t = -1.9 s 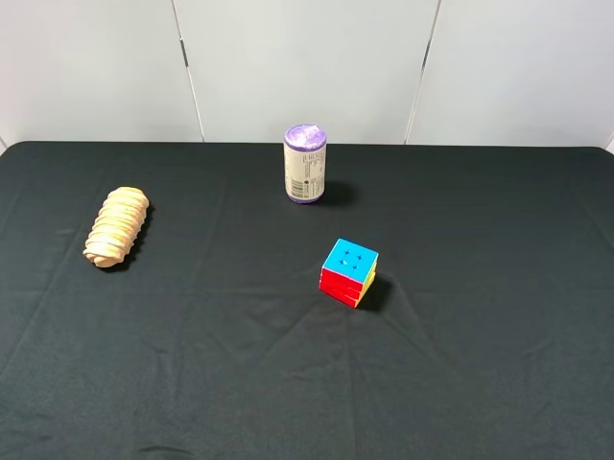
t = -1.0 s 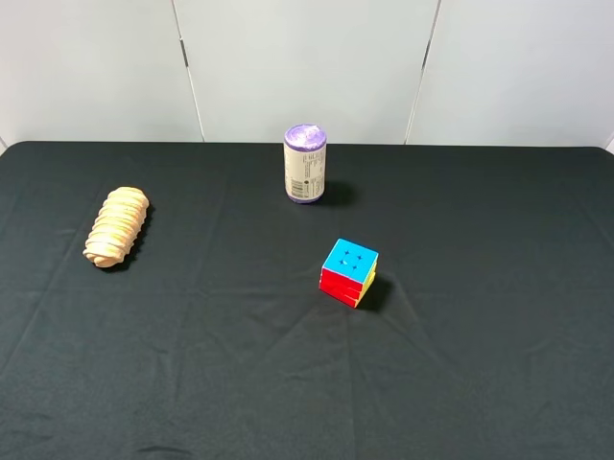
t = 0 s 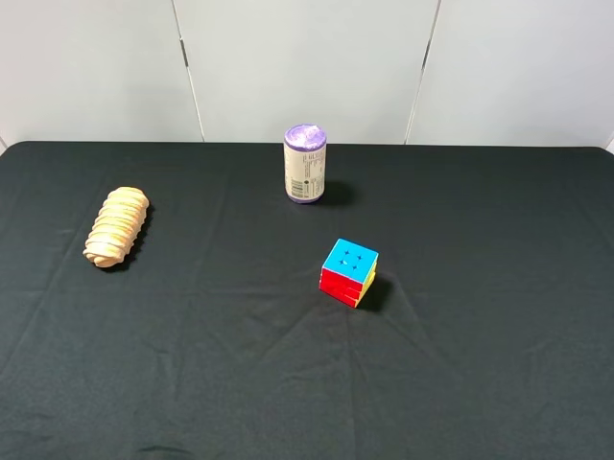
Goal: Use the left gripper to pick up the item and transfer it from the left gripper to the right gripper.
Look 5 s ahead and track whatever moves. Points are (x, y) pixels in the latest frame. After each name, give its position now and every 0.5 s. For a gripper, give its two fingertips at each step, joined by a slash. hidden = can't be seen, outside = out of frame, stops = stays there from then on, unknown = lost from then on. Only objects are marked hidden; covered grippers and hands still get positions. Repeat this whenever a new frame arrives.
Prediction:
ridged bread roll: (117, 227) (117, 227) (117, 227) (117, 227) (117, 227) (117, 227) (117, 227) (117, 227) (118, 227) (116, 224) (104, 207)
left gripper: outside outside (0, 208)/(58, 208) (6, 217)/(83, 217) (36, 237)/(119, 234) (62, 252)/(138, 246) (76, 261)/(145, 255) (85, 263)/(141, 257) (91, 258)/(131, 256) (92, 251)/(120, 252) (76, 234)/(106, 237)

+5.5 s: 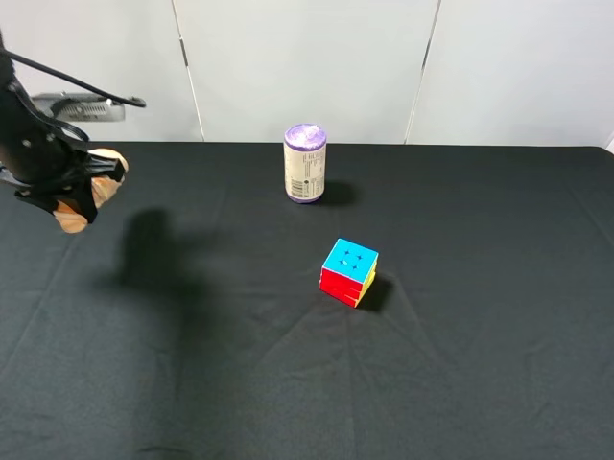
ridged bread roll: (91, 190) (67, 166) (92, 162) (161, 180) (215, 193) (253, 202) (265, 208) (274, 210) (279, 206) (284, 203) (295, 199)
left gripper: (59, 216)/(92, 222) (25, 190)/(61, 204) (44, 185)/(80, 204) (109, 201)/(135, 224) (157, 207)/(176, 233) (191, 212)/(206, 239) (206, 214)/(216, 241) (216, 214)/(224, 241) (220, 211)/(229, 239) (224, 209)/(233, 236) (236, 206)/(245, 233)
right gripper: outside outside outside outside outside outside outside (545, 237)/(570, 258) (468, 216)/(497, 241) (391, 195)/(424, 224) (359, 182)/(394, 212)

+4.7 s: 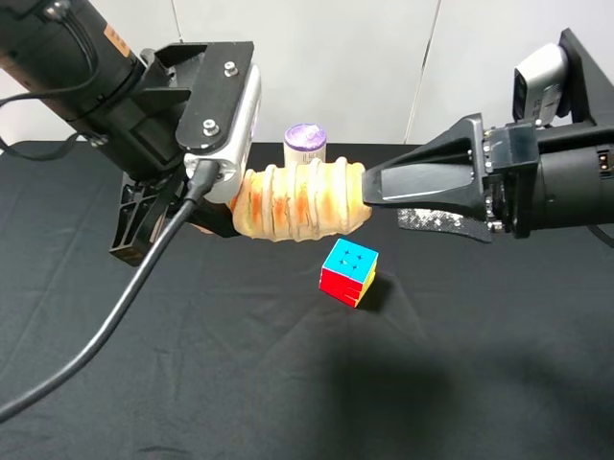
ridged bread roll: (286, 201) (300, 198) (315, 195) (343, 210) (358, 209) (359, 200) stops
left gripper: (225, 208)/(235, 236) (242, 205)/(251, 232) (259, 201)/(267, 228) (285, 212)/(292, 238) (301, 211)/(306, 238) (303, 205)/(309, 232) (306, 186)/(315, 243) (312, 164)/(325, 254) (321, 150)/(335, 247) (324, 146)/(339, 244) (290, 140)/(310, 239)
right gripper: (364, 188)/(398, 218) (357, 179)/(391, 209) (350, 170)/(385, 200) (347, 183)/(384, 209) (353, 193)/(382, 210) (366, 198)/(378, 205) stops

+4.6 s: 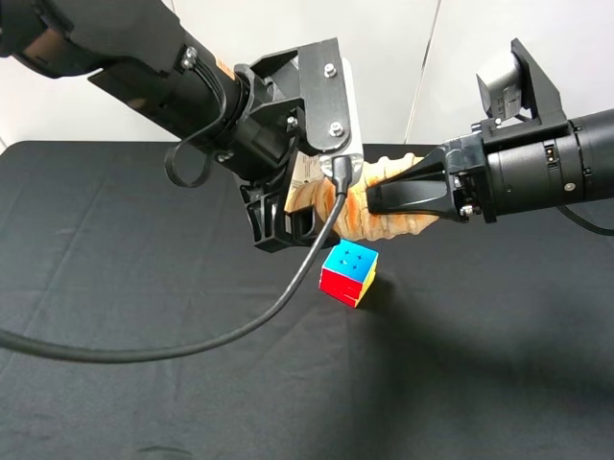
ridged bread roll: (362, 200) (362, 200) (362, 200) (362, 199) (363, 201) (364, 203) (365, 205) (366, 206) (368, 209) (375, 211) (398, 209)
left gripper: (324, 147)/(339, 244) (277, 138)/(298, 236) (230, 129)/(258, 229) (182, 120)/(217, 221) outside outside outside outside outside outside outside
right gripper: (367, 199)/(380, 206) (368, 199)/(381, 206) (369, 199)/(381, 205) (369, 198)/(382, 205) (370, 200)/(382, 207) (371, 202)/(383, 209) (372, 204)/(384, 211) (373, 205)/(385, 212) (374, 208)/(387, 215) (380, 211)/(392, 217) (403, 208)/(414, 214)

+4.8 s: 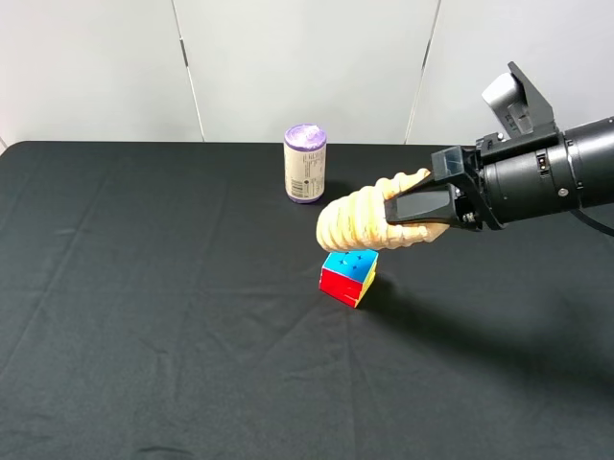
ridged bread roll: (381, 212) (417, 206) (453, 200) (483, 198) (483, 208) (483, 219) (482, 223) (491, 239) (505, 259) stops
right gripper: (386, 212)/(397, 218) (421, 204)/(432, 211) (457, 195)/(468, 205) (484, 188)/(497, 201) (475, 187)/(502, 211) (466, 186)/(508, 220) (462, 182)/(510, 222) (479, 181)/(535, 218) (506, 180)/(574, 213) (530, 171)/(605, 202) (578, 176)/(612, 210)

